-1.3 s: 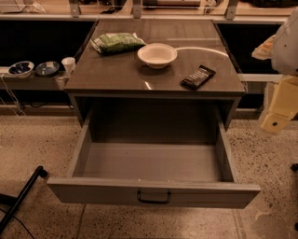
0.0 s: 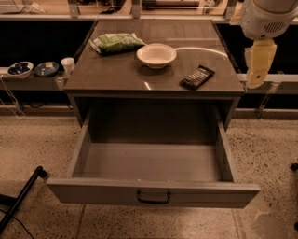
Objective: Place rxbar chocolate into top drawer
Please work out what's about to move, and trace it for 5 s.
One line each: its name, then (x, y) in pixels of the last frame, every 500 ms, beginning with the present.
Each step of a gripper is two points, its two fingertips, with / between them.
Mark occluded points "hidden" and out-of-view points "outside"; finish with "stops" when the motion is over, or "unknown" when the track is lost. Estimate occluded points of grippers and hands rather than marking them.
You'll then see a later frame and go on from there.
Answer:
black rxbar chocolate bar: (198, 77) (198, 77) (198, 77) (198, 77) (198, 77) (197, 77) (197, 78) (199, 82) (197, 86) (194, 91) (192, 92)
robot gripper with yellow fingers: (251, 87)/(230, 23) (251, 85)/(228, 22) (246, 82)/(220, 24) (239, 82)/(208, 34) (231, 88)/(195, 49) (227, 92)/(189, 63) (225, 91)/(190, 69) (219, 87)/(201, 73) (213, 87)/(201, 77) (210, 92)/(199, 82) (210, 95)/(200, 82)

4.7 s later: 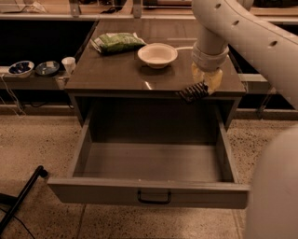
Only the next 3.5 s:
black rxbar chocolate bar: (193, 92) (191, 92) (192, 101) (193, 115) (193, 131) (193, 146) (191, 148) (192, 150)
robot gripper with yellow fingers: (210, 94)/(199, 84) (210, 95)/(200, 82) (210, 104)/(202, 90) (210, 117)/(203, 104) (208, 132)/(203, 120) (207, 146)/(202, 136) (205, 148)/(201, 138) (211, 159)/(198, 126)

